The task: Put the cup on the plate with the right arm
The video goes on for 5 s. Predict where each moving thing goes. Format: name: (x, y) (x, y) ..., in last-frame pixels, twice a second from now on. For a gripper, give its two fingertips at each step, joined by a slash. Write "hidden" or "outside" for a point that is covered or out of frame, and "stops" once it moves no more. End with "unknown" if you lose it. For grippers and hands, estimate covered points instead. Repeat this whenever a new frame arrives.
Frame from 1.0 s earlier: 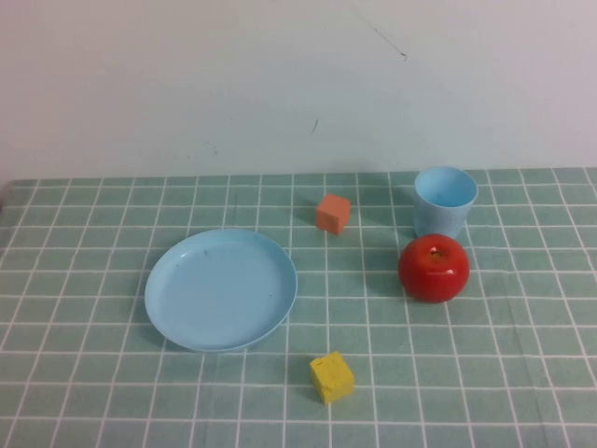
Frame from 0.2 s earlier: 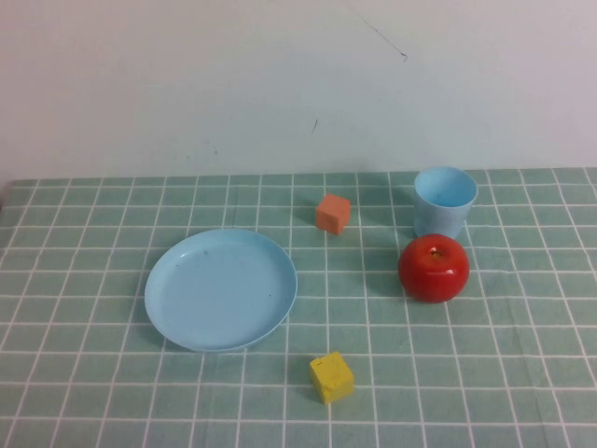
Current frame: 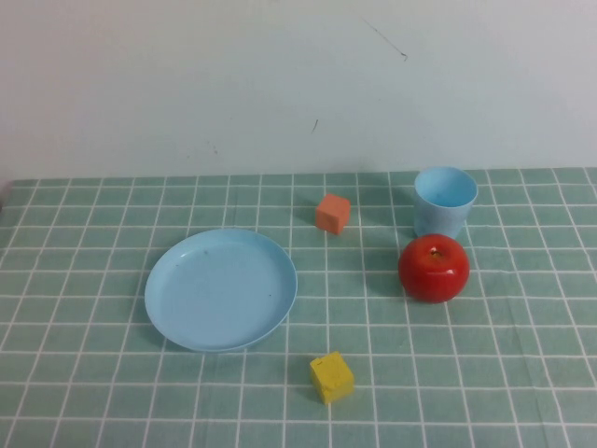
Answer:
light blue cup: (444, 203) (444, 203) (444, 203) (444, 203) (444, 203) (443, 202) (438, 197) (388, 196) (308, 219) (273, 255) (243, 264)
robot's right gripper: outside outside outside outside (557, 144)/(572, 134) (468, 158)/(492, 147) (445, 195)/(460, 182) (399, 150)/(401, 149) (302, 191)/(302, 189) (274, 233)/(275, 231) (235, 239)/(235, 237)

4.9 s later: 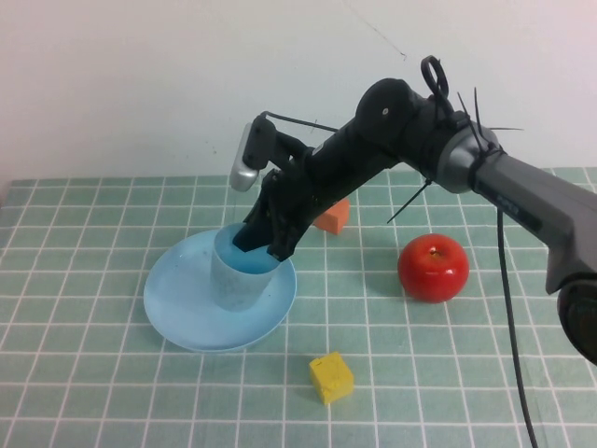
light blue cup: (244, 266) (236, 257) (231, 253) stops
robot's right gripper: (242, 242)/(243, 240) (235, 233)/(235, 231) (232, 241)/(237, 223) (223, 211)/(229, 187) (317, 39)/(319, 21) outside outside outside outside outside outside

